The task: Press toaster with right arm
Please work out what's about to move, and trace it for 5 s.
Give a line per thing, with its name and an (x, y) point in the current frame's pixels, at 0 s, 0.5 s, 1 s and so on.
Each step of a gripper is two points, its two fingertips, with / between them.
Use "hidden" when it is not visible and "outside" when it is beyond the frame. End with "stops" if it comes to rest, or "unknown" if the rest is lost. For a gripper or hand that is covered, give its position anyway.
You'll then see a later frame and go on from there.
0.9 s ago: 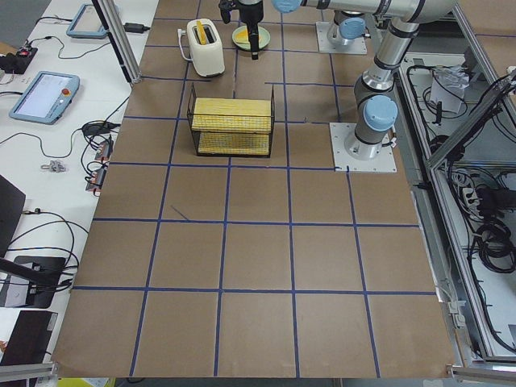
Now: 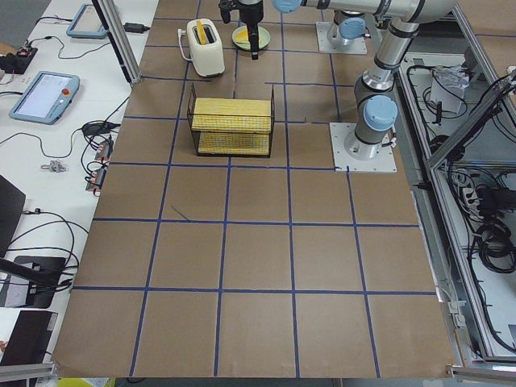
left gripper: outside outside outside outside (198, 6)/(201, 6) (195, 13)/(197, 13) (196, 19)/(198, 19) stops

